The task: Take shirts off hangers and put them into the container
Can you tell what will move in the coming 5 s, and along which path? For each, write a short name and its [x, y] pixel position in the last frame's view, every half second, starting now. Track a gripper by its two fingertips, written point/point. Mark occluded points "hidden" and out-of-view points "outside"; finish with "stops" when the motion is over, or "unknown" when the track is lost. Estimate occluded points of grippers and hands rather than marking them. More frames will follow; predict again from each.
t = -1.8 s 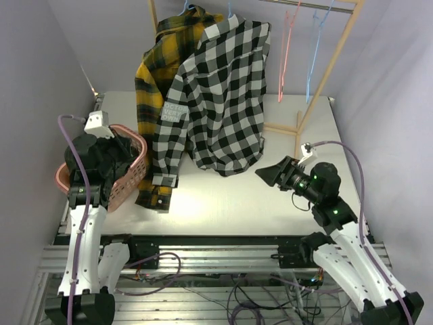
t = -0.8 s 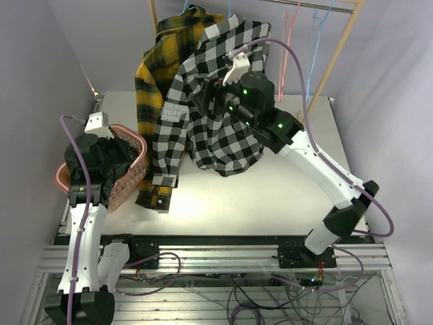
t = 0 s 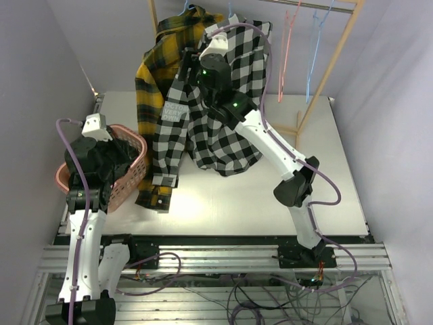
black and white checked shirt: [215, 102] [233, 99] [231, 102] [236, 103] [241, 104] [246, 106] [247, 103] [247, 101] [255, 100] [273, 122] [276, 147]
light blue wire hanger: [229, 42] [245, 37] [240, 39] [239, 40] [239, 41] [238, 42] [240, 42] [242, 42] [251, 43] [269, 64] [267, 93]
robot's left gripper: [127, 142]/[127, 142] [127, 142]/[127, 142] [127, 142]/[127, 142] [127, 142]/[127, 142] [127, 142]/[127, 142] [127, 142]/[127, 142] [128, 142]/[128, 142] [136, 142]/[137, 141] [148, 113]/[150, 113] [180, 84]/[183, 85] [210, 96]/[215, 100]
robot's right gripper: [182, 63]/[201, 65] [219, 70]/[234, 74] [225, 54]/[243, 57] [200, 65]/[220, 67] [220, 73]/[222, 73] [241, 64]/[242, 64] [255, 59]/[256, 59] [254, 50]/[255, 51] [267, 45]/[268, 45] [310, 82]/[311, 82] [307, 136]/[307, 135]

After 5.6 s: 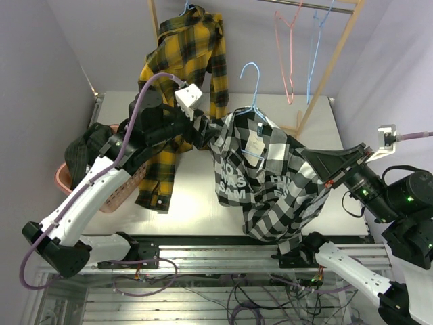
black and white checked shirt: [270, 176] [267, 177] [260, 181] [238, 166] [215, 151] [196, 139] [196, 144] [193, 152] [196, 166] [201, 172] [204, 172]
light blue wire hanger: [253, 133] [248, 138] [241, 145] [227, 131] [213, 116] [201, 103] [200, 106] [197, 115] [190, 136] [187, 149] [191, 152]
robot's left gripper: [205, 114]/[219, 131] [205, 118]/[219, 137] [215, 132]/[217, 135] [192, 118]/[192, 118] [175, 110]/[175, 110] [179, 120]/[179, 120] [177, 124]/[177, 124] [175, 131]/[175, 131] [162, 153]/[162, 153] [158, 166]/[158, 166] [160, 171]/[160, 171]
robot's right gripper: [303, 149]/[304, 149] [298, 152]/[298, 152] [288, 154]/[288, 154] [297, 143]/[307, 142] [272, 148]/[282, 144] [238, 138]/[246, 133] [229, 134]/[236, 126] [225, 132]/[225, 132] [269, 114]/[270, 114] [271, 105]/[272, 104] [272, 92]/[273, 92]

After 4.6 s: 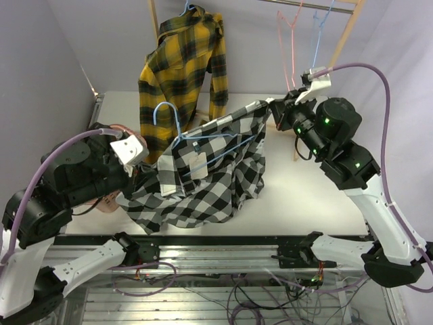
black and white checked shirt: [203, 173] [204, 171] [200, 178] [194, 188] [192, 193] [195, 192] [198, 190] [199, 191] [198, 193] [194, 214] [197, 213]
light blue wire hanger: [187, 151] [192, 153] [197, 157] [203, 162] [206, 164] [206, 161] [206, 158] [207, 160] [209, 166] [222, 177] [236, 174]
robot's left gripper: [158, 169]/[158, 169] [161, 173]/[161, 173] [159, 179]/[159, 179] [165, 180]/[165, 180] [168, 173]/[168, 173] [169, 166]/[169, 166] [168, 164]/[168, 164] [171, 169]/[171, 169] [168, 179]/[168, 179] [189, 186]/[189, 186] [194, 182]/[194, 182]
robot's right gripper: [271, 100]/[272, 100] [271, 89]/[272, 89] [267, 96]/[268, 96] [258, 132]/[269, 127] [272, 155]/[283, 146] [260, 180]/[270, 171] [262, 170]/[263, 169] [303, 152]/[304, 152] [282, 138]/[290, 137] [275, 170]/[283, 158] [261, 185]/[265, 176]

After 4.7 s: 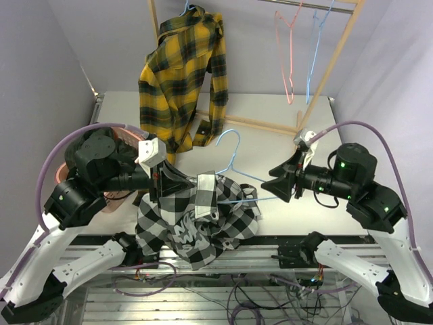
black and white checked shirt: [196, 217] [199, 210] [201, 203] stops
light blue wire hanger: [229, 181] [242, 166] [256, 151] [267, 140] [277, 129] [288, 119] [278, 69] [275, 46] stops
robot's left gripper: [194, 183]/[194, 183] [197, 172]/[197, 172] [198, 136]/[205, 143] [172, 135]/[181, 140] [165, 140]/[174, 145] [166, 148]/[174, 153] [166, 156]/[173, 160] [168, 159]/[175, 162] [172, 160]/[179, 164] [181, 165]/[187, 169] [188, 169]/[198, 178]
robot's right gripper: [262, 184]/[268, 172] [263, 184]/[263, 183] [281, 164]/[282, 163] [301, 163]/[302, 162] [279, 181]/[280, 181] [299, 143]/[300, 143] [281, 81]/[283, 81] [268, 56]/[269, 56] [280, 54]/[282, 54] [279, 68]/[280, 68] [267, 85]/[282, 84]

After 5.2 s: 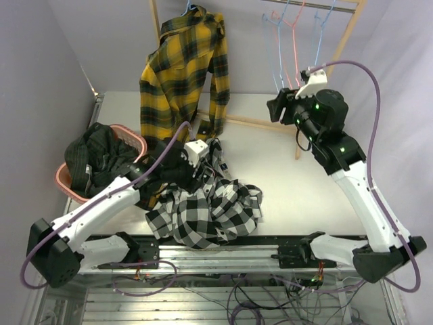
black and white checked shirt: [204, 202] [204, 202] [204, 202] [205, 202] [210, 201] [189, 178] [150, 142] [126, 130] [127, 155] [123, 158] [122, 158]
robot's left gripper: [192, 174]/[204, 185] [208, 199]/[225, 212] [198, 187]/[218, 196] [205, 195]/[223, 208] [217, 204]/[221, 207] [214, 185]/[214, 185] [145, 99]/[145, 99] [85, 114]/[85, 114] [84, 156]/[84, 156] [83, 170]/[83, 170] [92, 181]/[92, 181]
robot's right gripper: [268, 102]/[284, 100] [263, 144]/[276, 142] [263, 157]/[275, 154] [263, 157]/[275, 155] [262, 161]/[275, 158] [262, 162]/[274, 159] [258, 161]/[270, 159] [256, 161]/[268, 158] [255, 162]/[266, 159] [253, 163]/[265, 160] [252, 164]/[263, 161]

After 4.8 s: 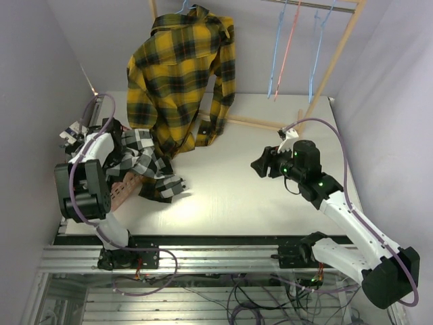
black and white checked shirt: [122, 158] [123, 156] [123, 154] [123, 154] [123, 154] [123, 154] [123, 154] [115, 153] [110, 152] stops
robot's left gripper: [92, 181]/[92, 181] [94, 178]/[96, 177] [110, 138]/[123, 135] [178, 164]/[191, 175] [181, 163]/[191, 174] [170, 165]/[178, 172] [172, 172]/[172, 172] [140, 131]/[140, 131] [109, 158]/[109, 158] [113, 177]/[115, 176] [108, 182]/[113, 178]
robot's right gripper: [252, 164]/[263, 161] [253, 163]/[264, 161] [252, 163]/[264, 161] [254, 166]/[265, 163] [257, 169]/[268, 166] [257, 171]/[268, 168] [257, 171]/[269, 168] [256, 171]/[268, 169] stops

